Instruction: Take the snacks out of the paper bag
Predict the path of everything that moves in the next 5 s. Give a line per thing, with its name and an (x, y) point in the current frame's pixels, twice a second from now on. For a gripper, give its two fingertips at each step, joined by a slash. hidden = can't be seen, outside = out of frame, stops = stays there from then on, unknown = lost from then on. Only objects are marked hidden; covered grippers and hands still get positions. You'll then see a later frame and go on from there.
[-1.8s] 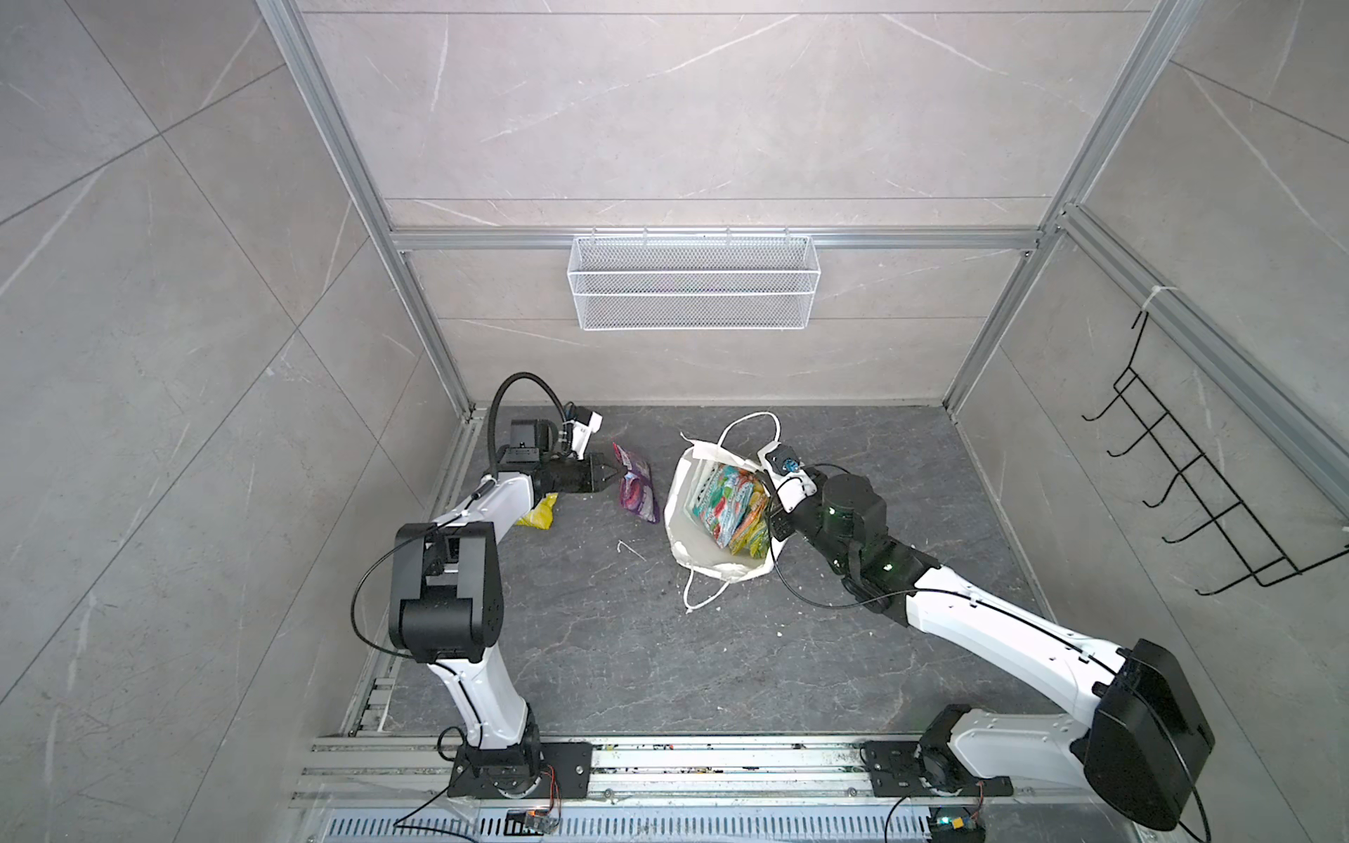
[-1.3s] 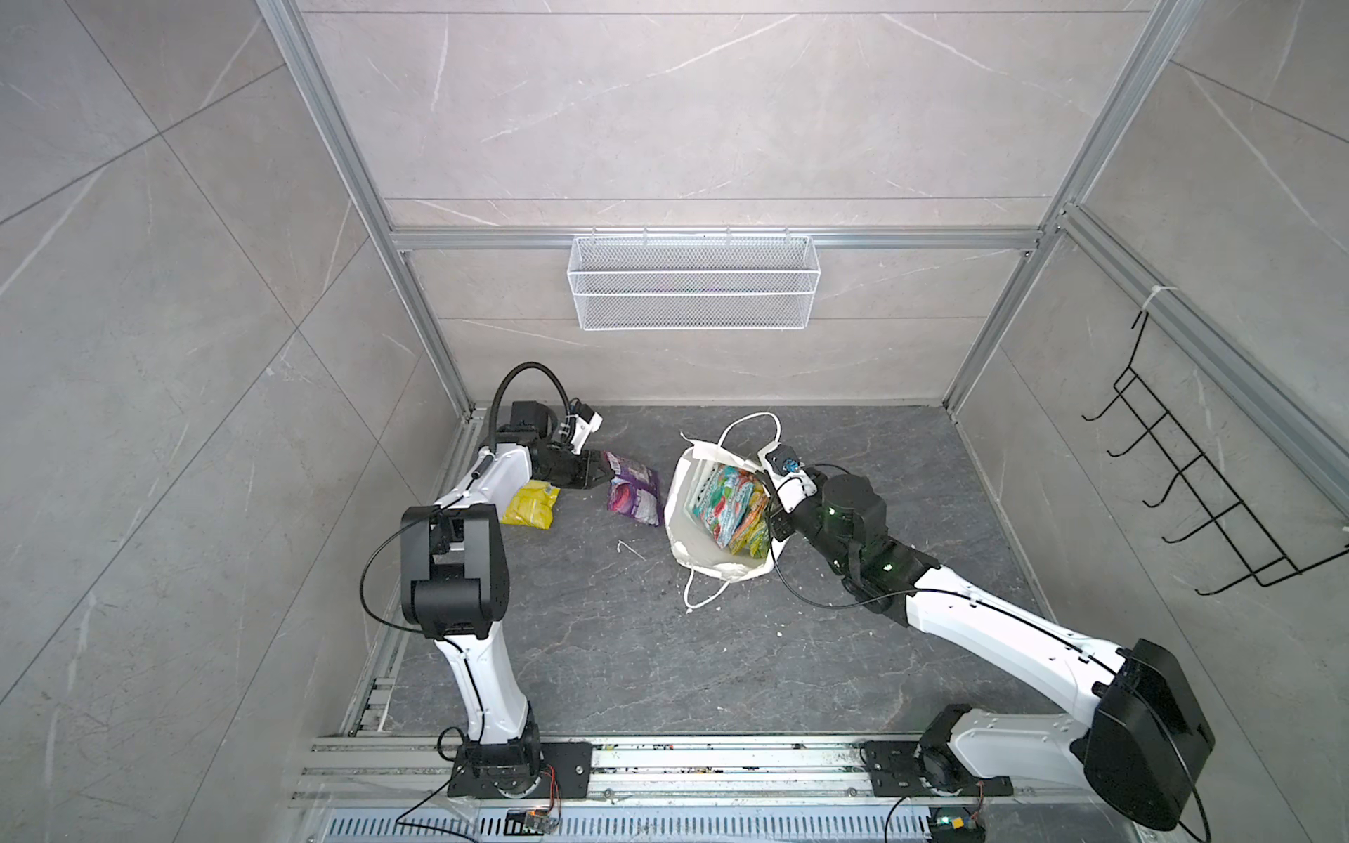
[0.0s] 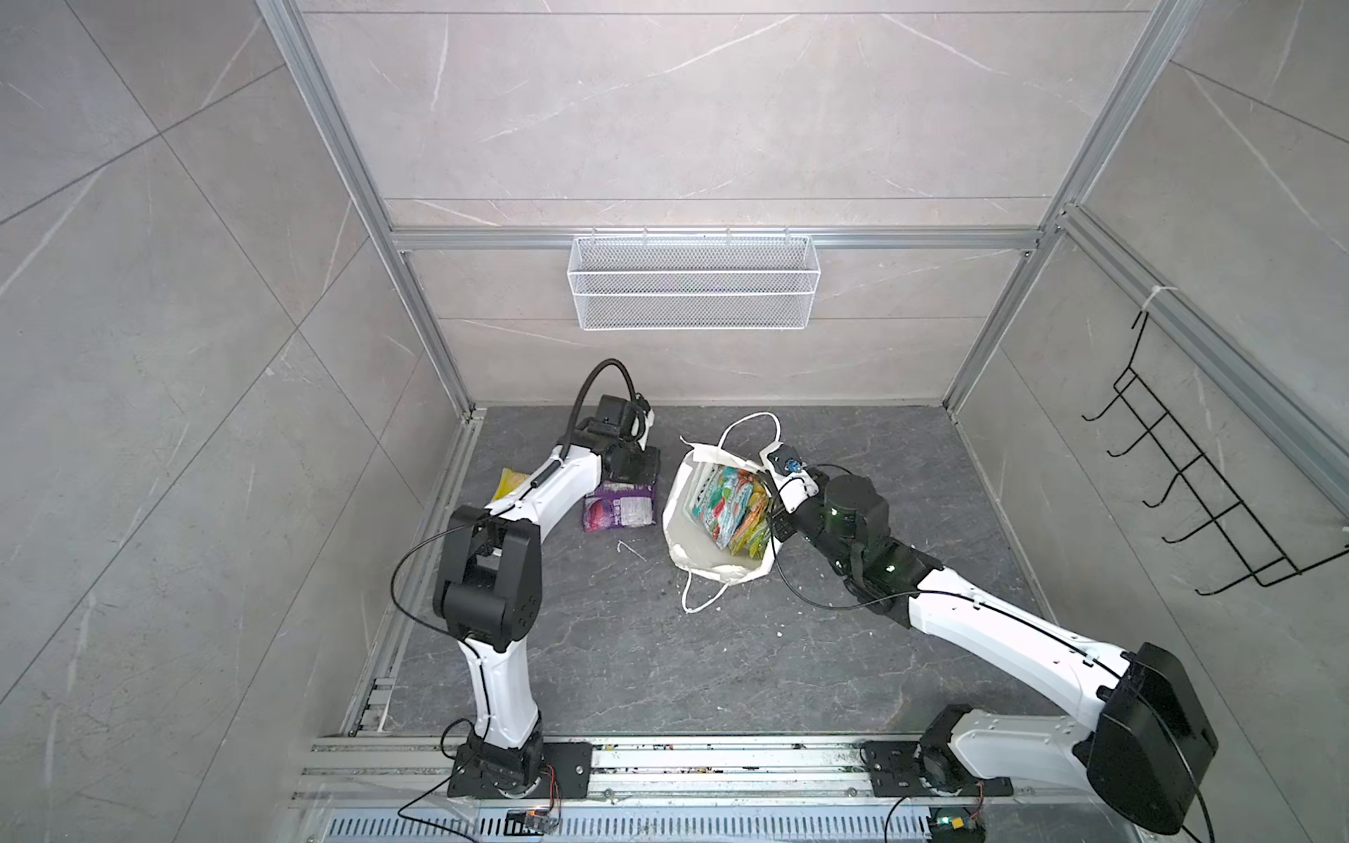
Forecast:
purple snack packet: (620, 504) (618, 504) (613, 503) (605, 502) (592, 499) stops
robot's left gripper: (648, 470)/(655, 471) (664, 495)/(669, 495) (657, 500)/(662, 500) (644, 501)/(648, 501) (633, 497)/(637, 497) (627, 499)/(636, 499) (618, 477)/(638, 477) (650, 481)/(674, 487) (684, 514)/(711, 531) (710, 524)/(736, 540) (714, 520)/(741, 536)

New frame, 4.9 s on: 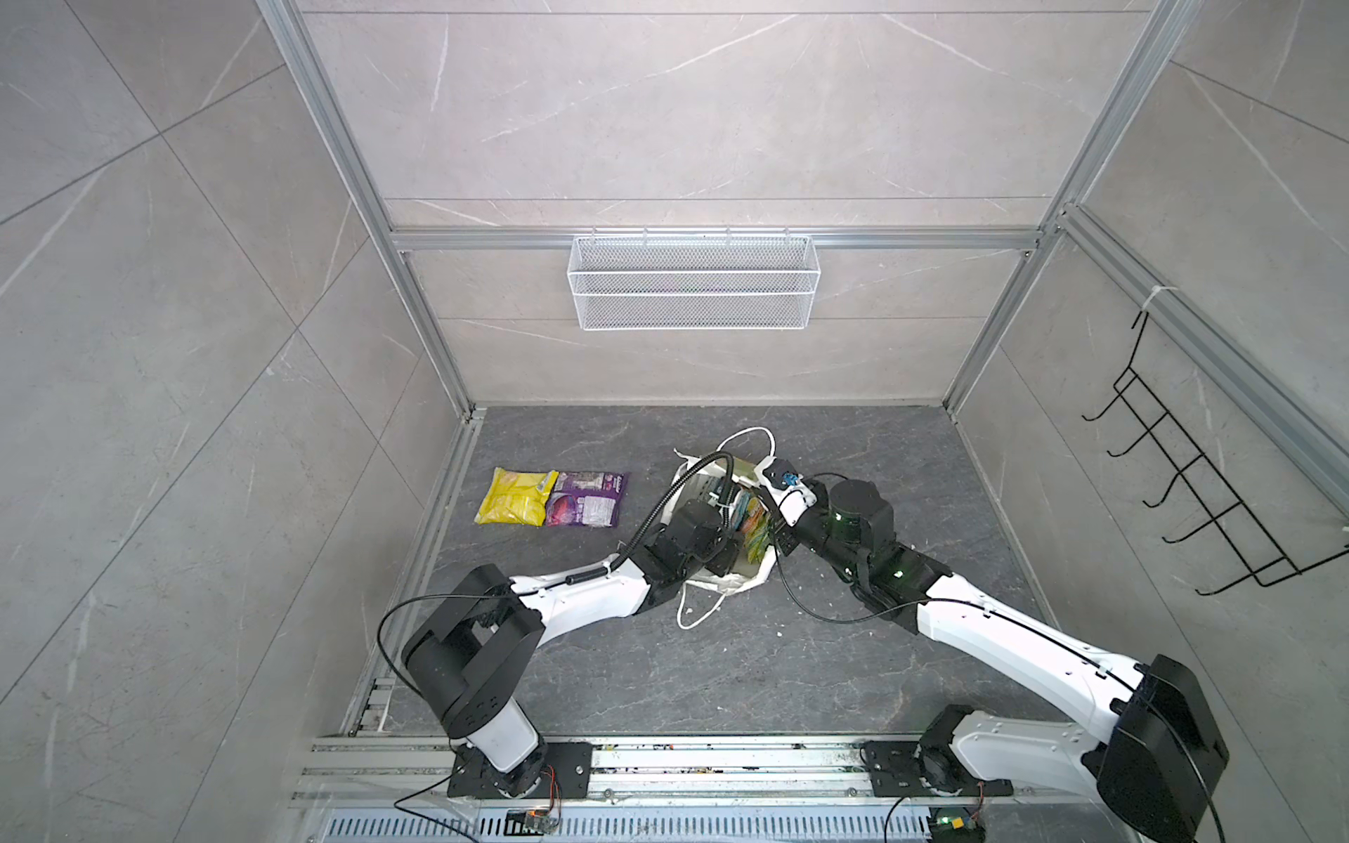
white paper bag: (725, 521) (727, 518) (727, 514) (727, 521) (724, 518) (722, 504) (729, 495) (757, 495) (793, 495) (817, 486) (814, 485)
teal snack packet: (721, 510) hidden hidden hidden (724, 504) (723, 491) (710, 472) (654, 456) (601, 443) hidden (639, 493)
orange snack packet: (746, 523) (748, 521) (748, 518) (744, 521) (743, 518) (744, 507) (736, 502) (753, 503) (781, 508) (798, 507) (795, 506)
green and yellow snack packet: (755, 537) (757, 535) (757, 535) (755, 537) (752, 536) (753, 524) (755, 514) (775, 514) (804, 515) (823, 512) (820, 512)
robot's left gripper: (714, 520)/(741, 536) (715, 513)/(740, 526) (724, 513)/(730, 517) (719, 517)/(720, 517) (723, 512)/(723, 513) (725, 511)/(725, 511) (703, 493)/(704, 494) (643, 469)/(644, 469) (626, 474)/(626, 474) (657, 484)/(657, 484) (663, 483)/(664, 483)
robot's right gripper: (754, 489)/(756, 487) (756, 485)/(758, 484) (758, 485)/(759, 483) (757, 483)/(758, 481) (757, 480)/(758, 478) (760, 478)/(762, 477) (776, 469)/(778, 469) (803, 459)/(805, 458) (855, 433)/(856, 432) stops

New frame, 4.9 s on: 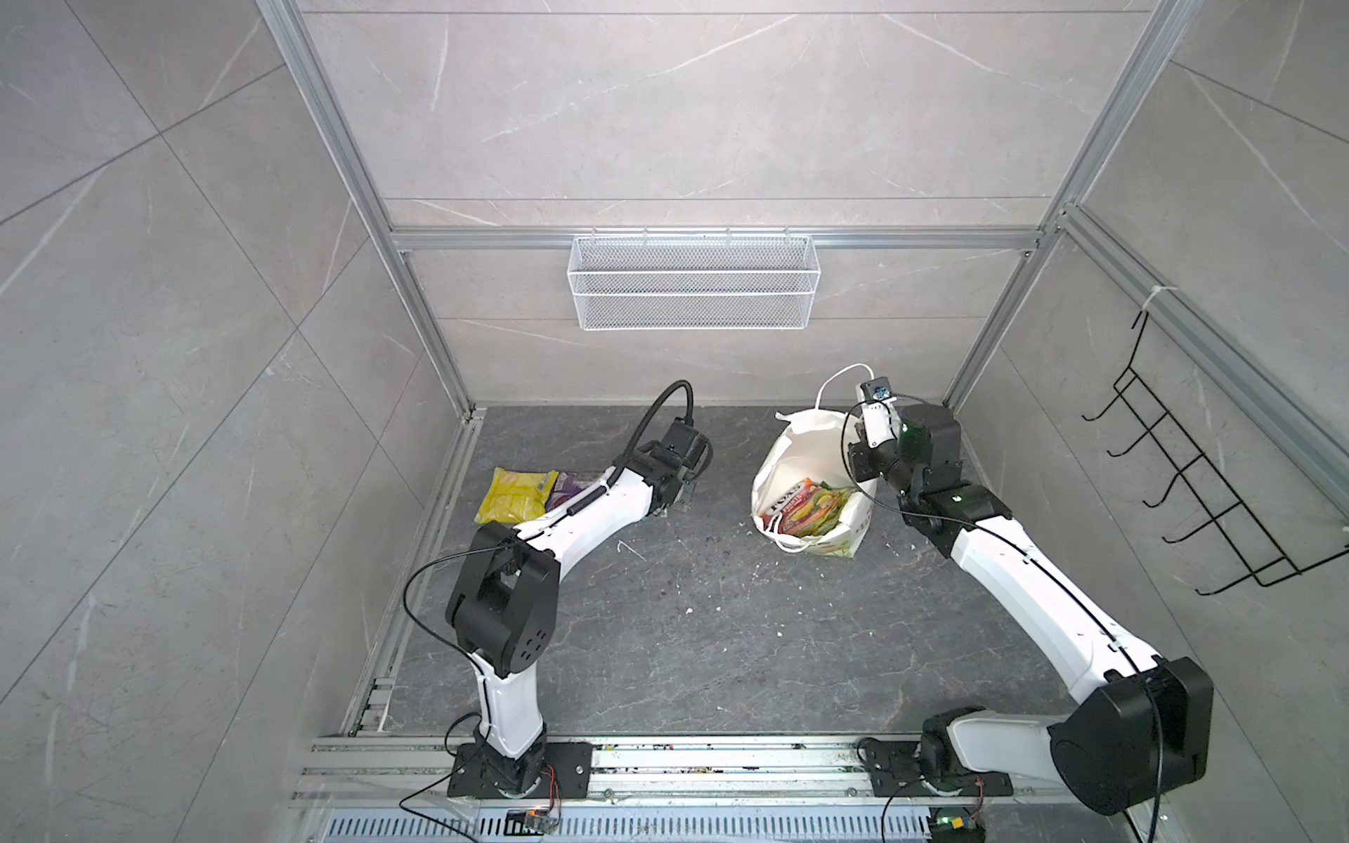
white paper bag: (814, 485) (814, 485) (814, 485) (814, 485) (814, 485) (814, 485) (814, 485) (814, 485) (814, 485) (805, 487) (790, 504)
green and yellow snack packet: (820, 512) (820, 512) (820, 512) (820, 512) (820, 512) (820, 512) (820, 512) (820, 512) (820, 512) (812, 514) (797, 528)
robot's left gripper: (663, 485)/(663, 485) (660, 484)/(661, 484) (661, 485)/(661, 485) (660, 482)/(669, 486) (654, 474)/(675, 481) (660, 450)/(687, 456) (644, 441)/(674, 444) (650, 461)/(679, 464) (646, 468)/(673, 471) (643, 448)/(673, 452) (635, 472)/(670, 480)
robot's right gripper: (858, 427)/(860, 426) (856, 427)/(857, 427) (854, 427)/(856, 427) (853, 429)/(855, 429) (853, 430)/(855, 429) (853, 430)/(854, 429) (848, 431)/(850, 430) (847, 431)/(849, 431) (846, 432)/(848, 431) (837, 439)/(838, 438) (796, 483)/(798, 482)

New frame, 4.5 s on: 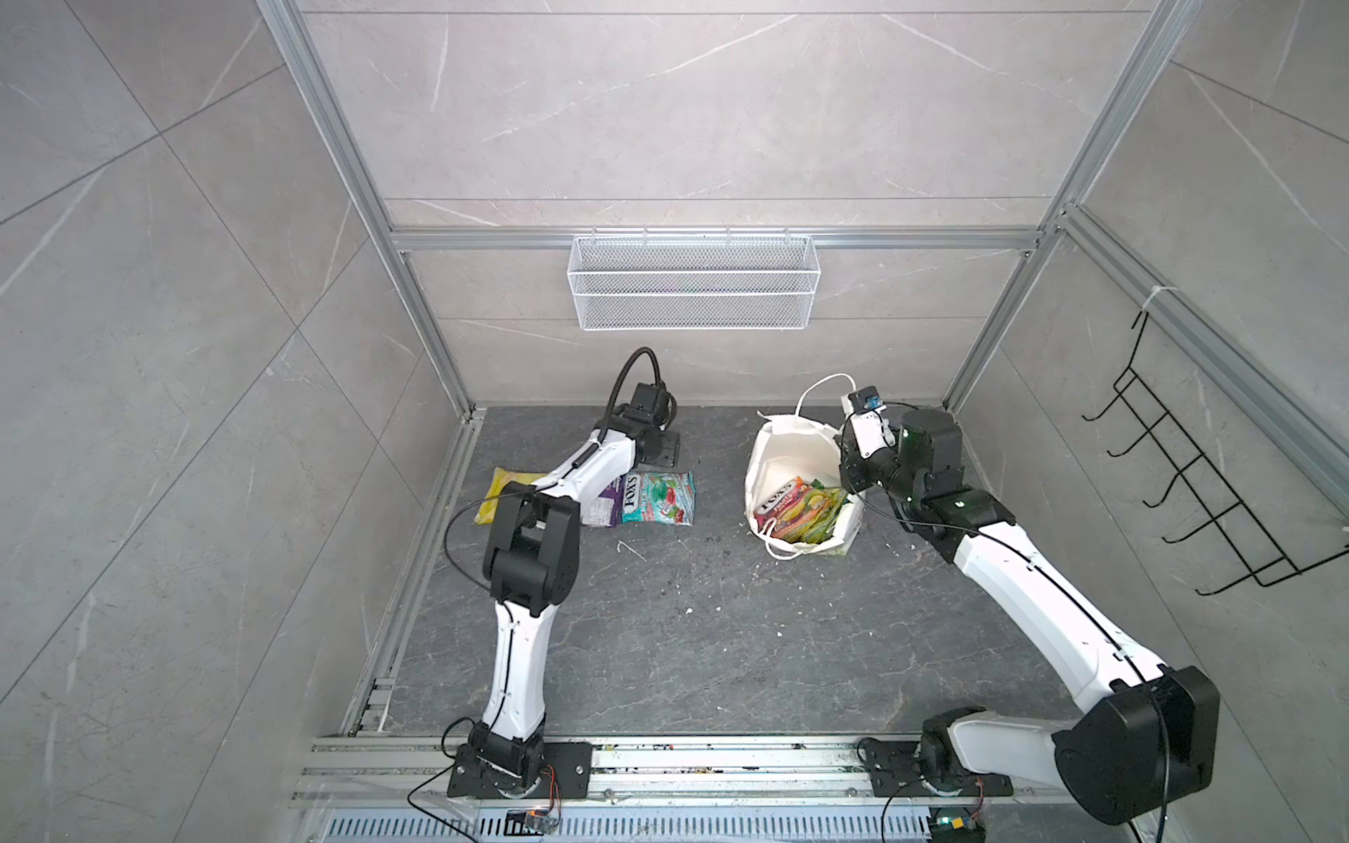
white paper bag: (805, 487) (790, 504) (774, 521) (759, 537) (757, 533) stops
orange snack packet: (786, 506) (777, 517) (768, 528) (759, 540) (757, 536) (759, 533) (762, 526) stops
green and yellow snack packet: (812, 514) (797, 528) (783, 542) (769, 556) (770, 553) (771, 550) stops
robot's left gripper: (643, 448)/(673, 452) (635, 472)/(670, 480) (642, 507)/(675, 525) (693, 531)/(721, 559) (717, 533)/(741, 562) (738, 529)/(756, 554) (744, 527)/(762, 553) (756, 522)/(774, 548) (762, 524)/(772, 538) (763, 526)/(769, 533) (765, 520)/(769, 525)
robot's right gripper: (837, 439)/(838, 438) (796, 483)/(798, 482) (779, 535)/(781, 533) (775, 534)/(776, 533) (774, 517)/(776, 516) (776, 514)/(777, 513) (779, 506)/(780, 505) (781, 504)/(782, 503) stops

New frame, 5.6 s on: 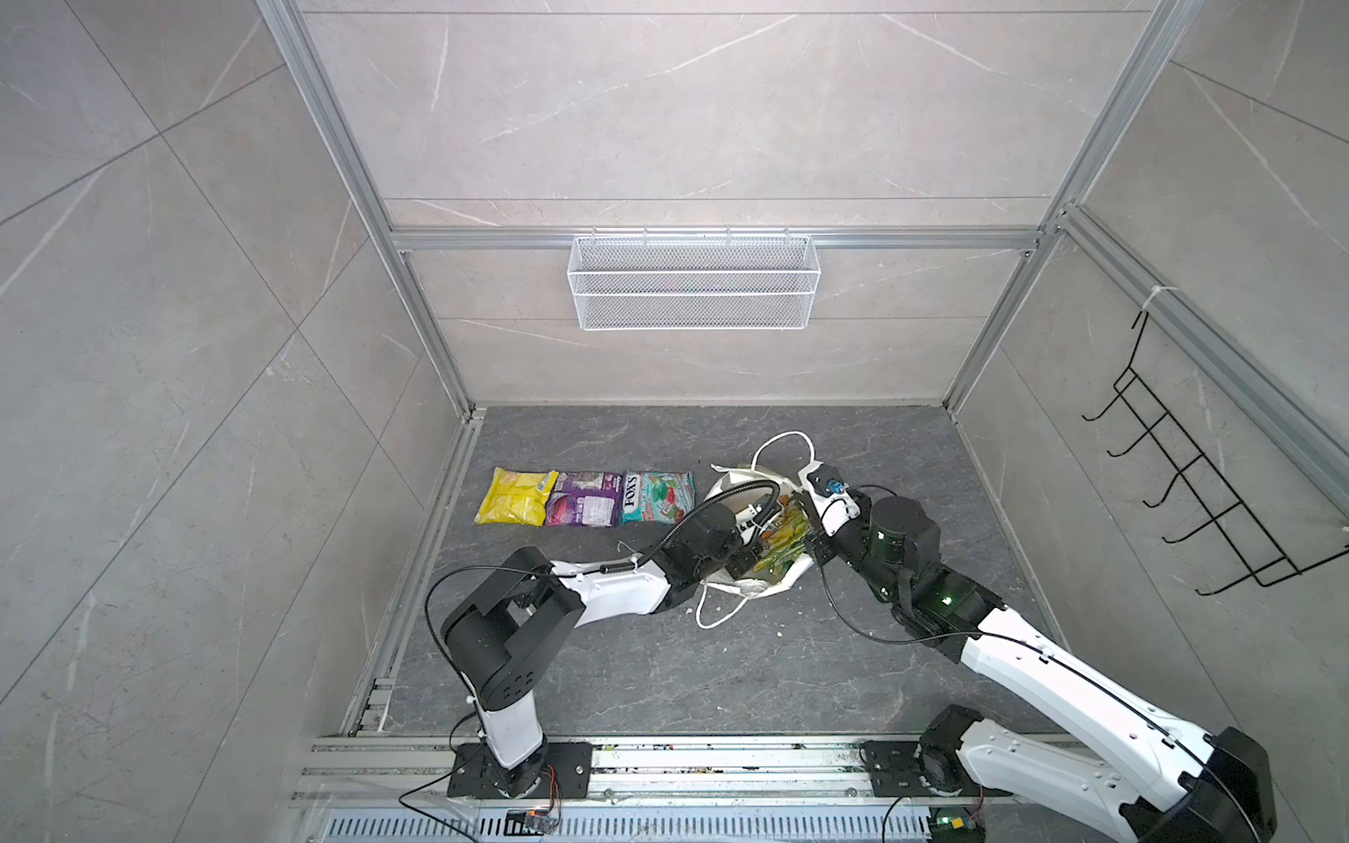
orange snack packet: (771, 518) (771, 518) (771, 515) (771, 514) (773, 520) (776, 519) (769, 508) (758, 498) (706, 476) (634, 457) hidden
robot's left gripper: (760, 526)/(764, 531) (755, 512)/(774, 537) (768, 512)/(783, 533) (771, 519)/(772, 521) (770, 518)/(771, 519) (770, 516)/(771, 517) (756, 511)/(756, 511) (749, 515)/(749, 515) (698, 489)/(698, 489) (585, 476)/(586, 476) (539, 527)/(539, 527)

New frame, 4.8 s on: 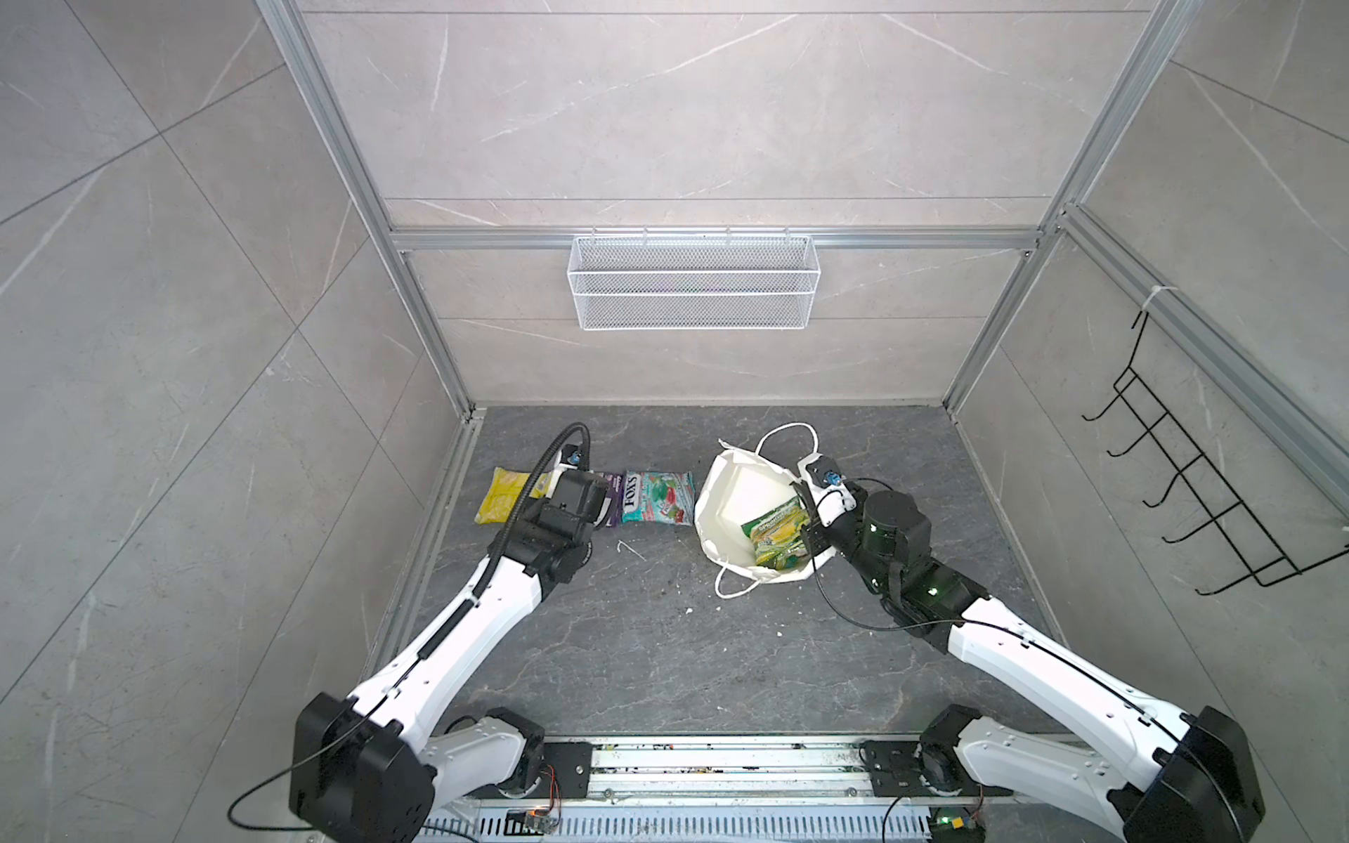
white paper bag: (759, 518) (758, 519) (757, 520) (757, 521) (757, 521) (757, 521) (756, 521) (754, 525) (752, 529) (751, 538) (749, 546)
green and yellow snack packet: (778, 535) (778, 535) (778, 535) (778, 535) (778, 535) (778, 535) (778, 536) (777, 538) (775, 544) (772, 553) (768, 563)
robot's left gripper: (545, 508)/(546, 508) (530, 542)/(530, 542) (530, 552)/(530, 552) (529, 543)/(529, 544) (522, 533)/(540, 541) (509, 502)/(550, 503) (503, 548)/(535, 539) (507, 558)/(538, 551) (553, 502)/(588, 501) (641, 508)/(671, 522) (685, 543)/(708, 567)
robot's right gripper: (795, 485)/(797, 484) (796, 484)/(797, 483) (798, 484)/(799, 483) (800, 483)/(801, 482) (800, 483)/(802, 482) (800, 483)/(802, 482) (800, 483)/(802, 482) (799, 485)/(800, 484) (786, 503)/(787, 502) (765, 541)/(766, 539) (756, 555)/(757, 553)

